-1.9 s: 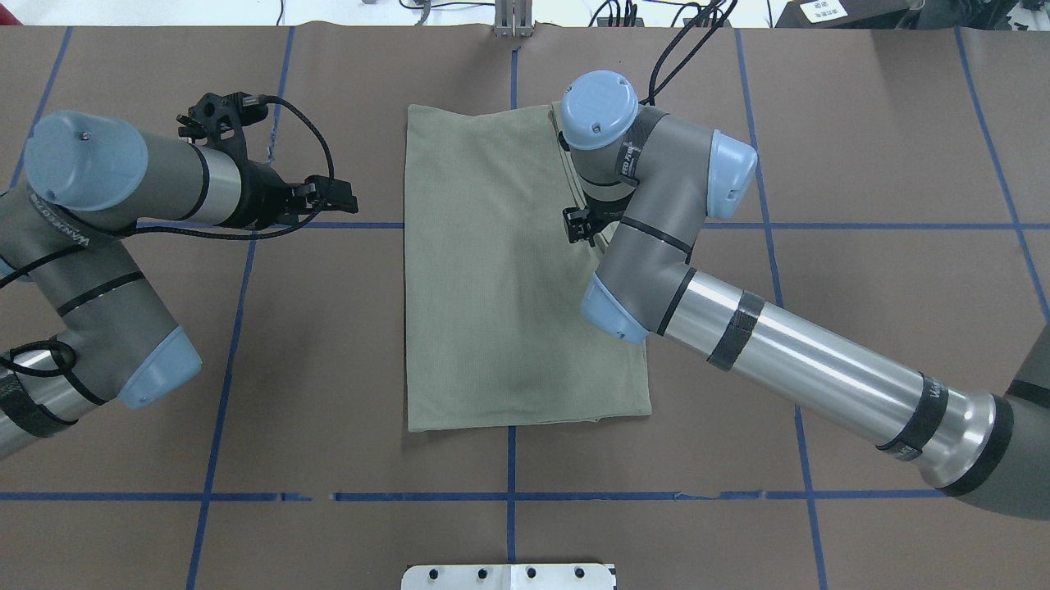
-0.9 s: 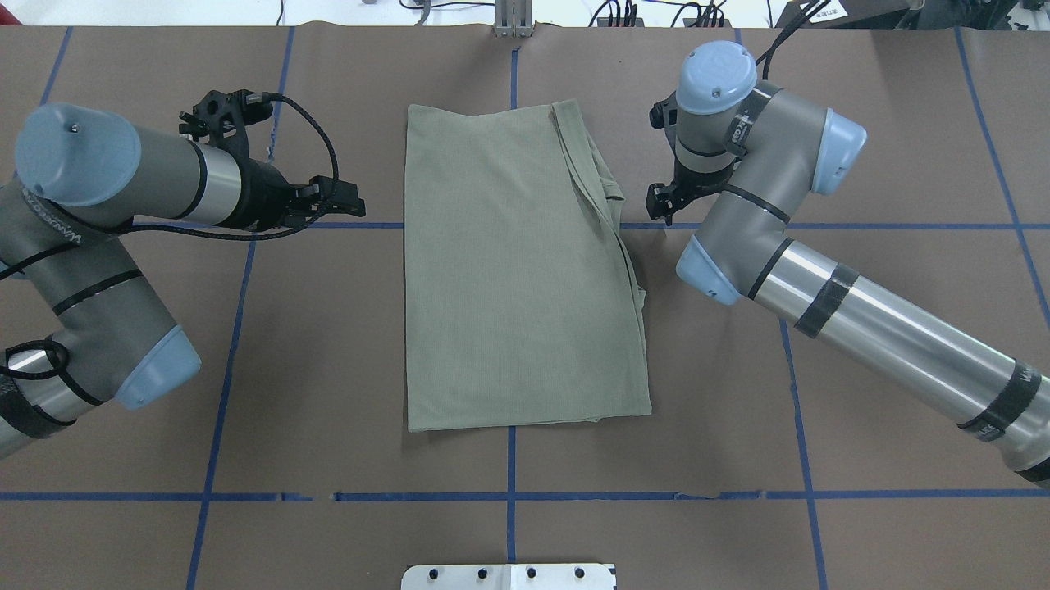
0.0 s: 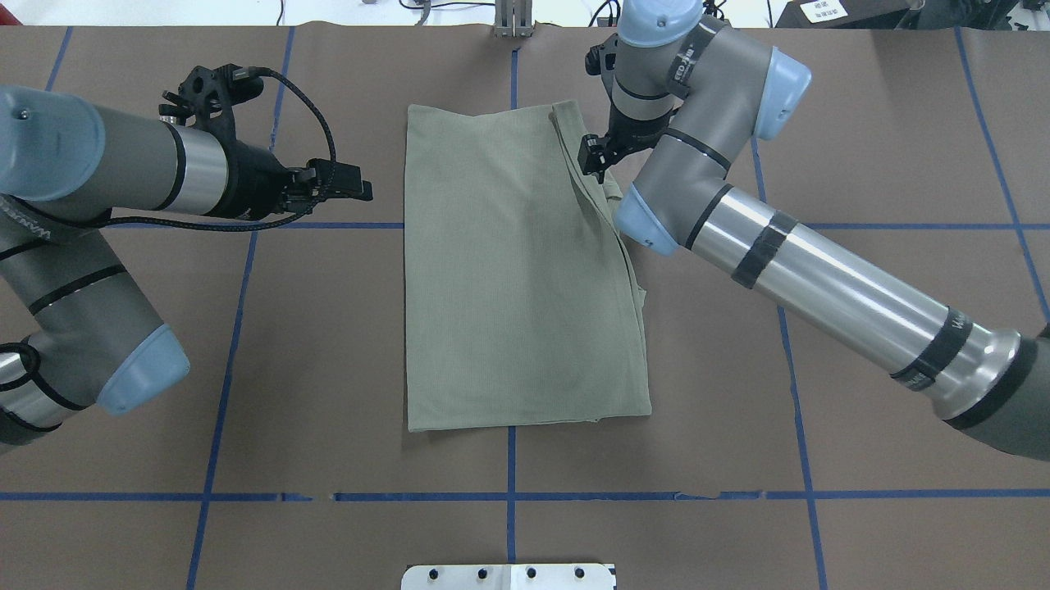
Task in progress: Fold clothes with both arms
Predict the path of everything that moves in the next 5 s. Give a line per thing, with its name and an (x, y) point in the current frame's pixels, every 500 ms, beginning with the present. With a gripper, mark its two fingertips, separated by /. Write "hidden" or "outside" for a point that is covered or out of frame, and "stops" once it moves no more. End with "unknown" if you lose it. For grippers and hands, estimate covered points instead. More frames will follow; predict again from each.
robot's left gripper: (314, 203)/(369, 191) (314, 198)/(369, 185) (314, 198)/(370, 185) (315, 197)/(371, 185) (317, 197)/(372, 185) (320, 197)/(375, 184) (321, 196)/(376, 183) (323, 203)/(378, 186) (352, 276)/(405, 250) (395, 389)/(448, 357) (397, 434)/(452, 401)
robot's right gripper: (601, 180)/(655, 163) (581, 197)/(632, 179) (580, 212)/(630, 194) (583, 210)/(633, 192) (602, 200)/(653, 183) (622, 194)/(673, 177) (613, 181)/(664, 164) (593, 173)/(645, 157) (612, 195)/(667, 183) (643, 230)/(702, 219) (634, 252)/(694, 241)

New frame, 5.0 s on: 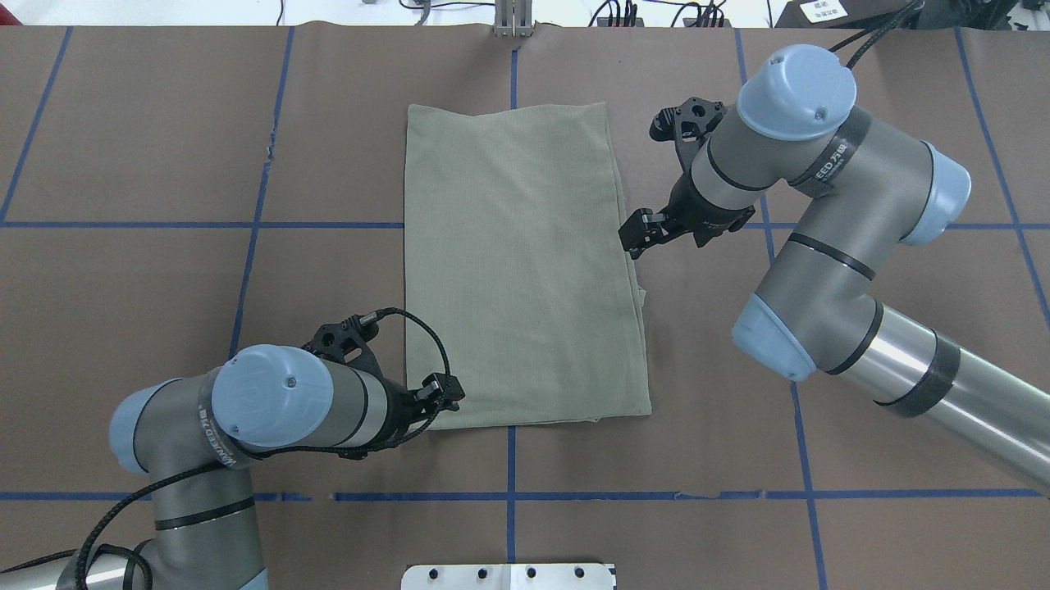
robot's left gripper: (397, 434)/(453, 402) (401, 434)/(457, 402) (404, 428)/(453, 400) (414, 419)/(444, 402) (413, 416)/(442, 399) (417, 416)/(440, 403) (431, 411)/(432, 410) stops
robot's right gripper: (634, 252)/(694, 241) (631, 255)/(690, 244) (631, 255)/(690, 244) (631, 256)/(690, 244) (631, 255)/(690, 244) (632, 255)/(691, 243) (628, 255)/(688, 247) (599, 292)/(662, 297) (591, 357)/(654, 377) (588, 389)/(645, 420) (588, 394)/(642, 431)

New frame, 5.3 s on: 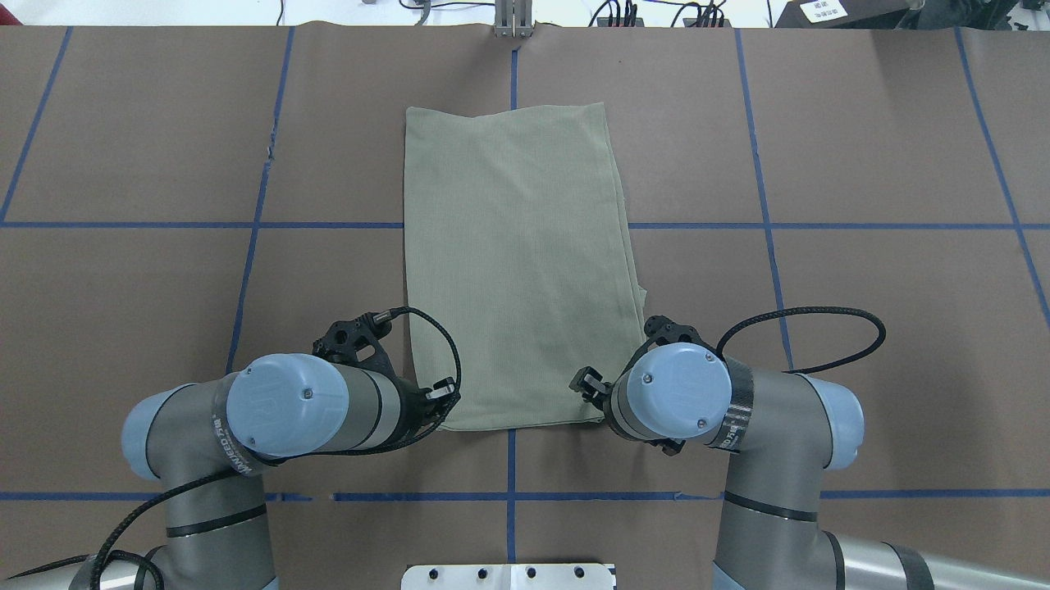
robot's right gripper: (591, 397)/(644, 433) (592, 398)/(644, 434) (592, 399)/(634, 428) (605, 409)/(614, 415) (600, 409)/(602, 410) (597, 406)/(598, 407) (584, 395)/(614, 416) (571, 384)/(622, 421) (568, 384)/(619, 420) (574, 389)/(614, 418) (585, 400)/(596, 408)

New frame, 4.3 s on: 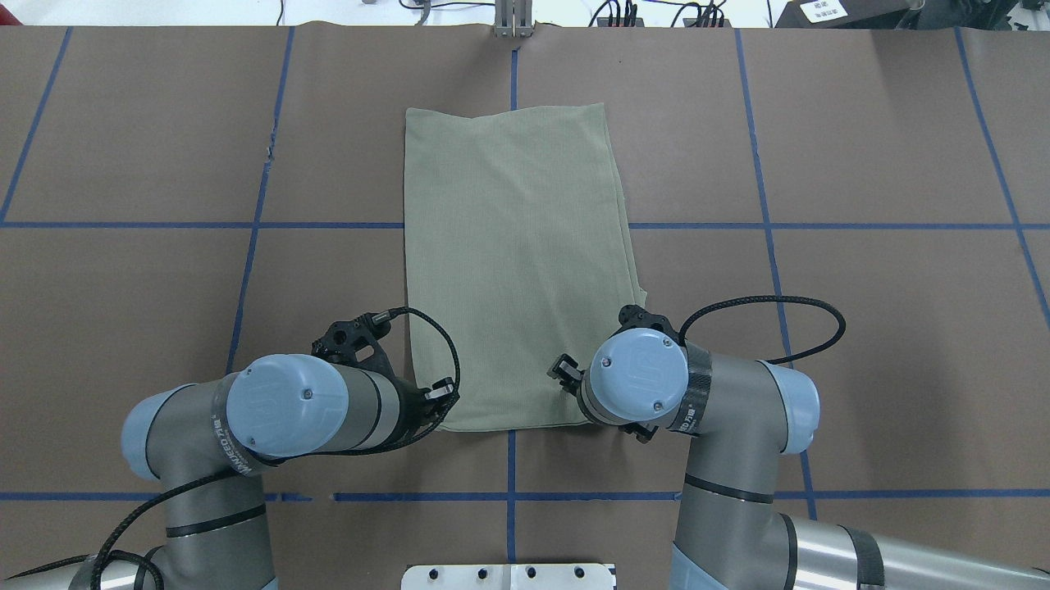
olive green garment: (520, 272) (519, 272) (519, 272) (516, 280) (515, 318) (514, 345) (514, 320) (513, 297) (512, 288) (511, 279) (510, 273)
robot's left gripper: (436, 413)/(438, 412) (437, 413)/(438, 412) (436, 413)/(438, 412) (437, 413)/(439, 412) (433, 465)/(435, 464) (414, 510)/(416, 509) (419, 419)/(421, 418) (411, 299)/(413, 298) (413, 254)/(414, 253) (418, 225)/(420, 224) (400, 206)/(416, 195)
robot's right gripper: (570, 385)/(620, 421) (579, 394)/(605, 413) (587, 404)/(588, 405) (583, 402)/(584, 403) (589, 444)/(590, 445) (597, 486)/(599, 488) (593, 394)/(595, 395) (584, 291)/(586, 292) (563, 228)/(565, 230) (565, 198)/(567, 199) (558, 189)/(566, 196)

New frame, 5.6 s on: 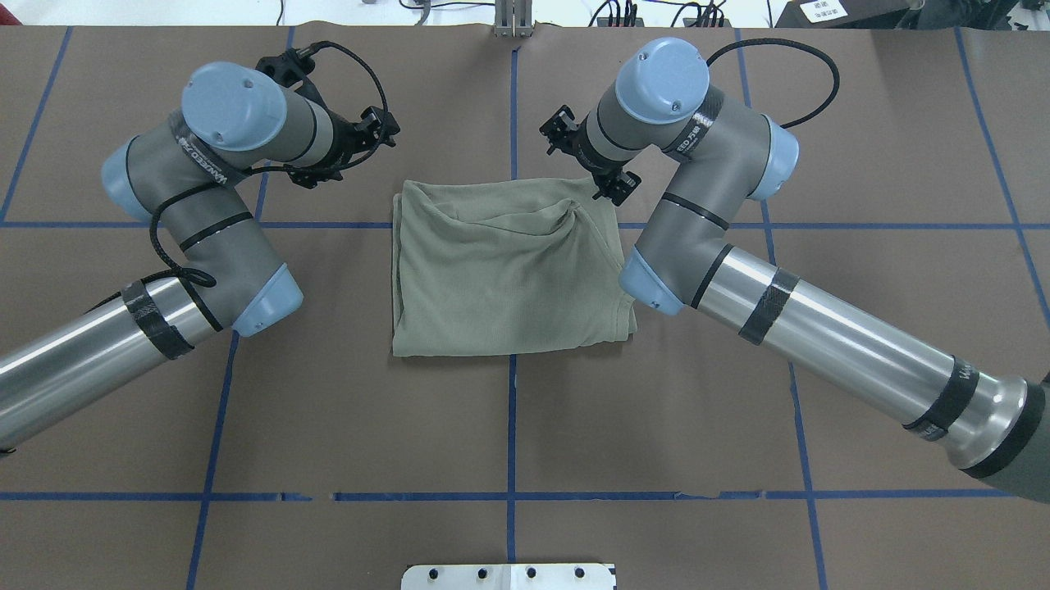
robot's left gripper: (340, 171)/(389, 141) (303, 166)/(356, 143) (290, 165)/(343, 143) (289, 165)/(342, 143) (288, 165)/(341, 143) (289, 165)/(342, 143) (292, 163)/(344, 141) (292, 163)/(345, 140) (292, 163)/(345, 139) (293, 163)/(346, 140) (216, 158)/(272, 141)
robot's right gripper: (554, 152)/(595, 192) (537, 186)/(584, 219) (548, 206)/(584, 229) (562, 183)/(596, 205) (551, 187)/(585, 209) (555, 204)/(574, 216) (570, 205)/(571, 205) (583, 196)/(584, 197) (592, 180)/(601, 185) (578, 160)/(621, 186) (666, 143)/(723, 162)

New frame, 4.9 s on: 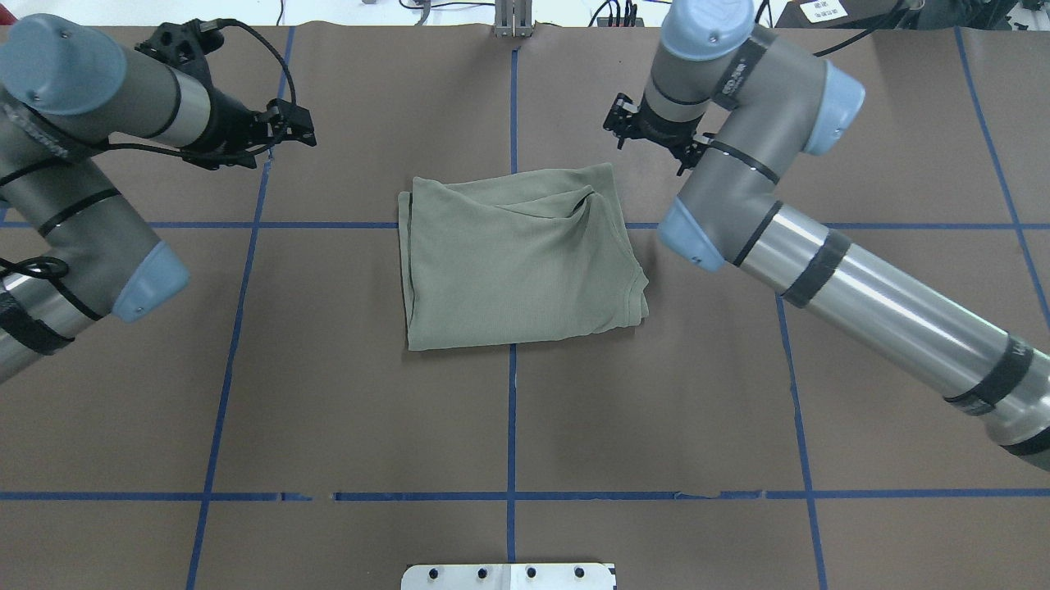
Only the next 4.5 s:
robot's left gripper: (251, 160)/(306, 140) (61, 149)/(122, 148) outside outside outside outside outside outside stops
robot's right gripper: (629, 145)/(683, 169) (794, 154)/(858, 162) (1013, 193)/outside outside outside outside outside outside outside outside

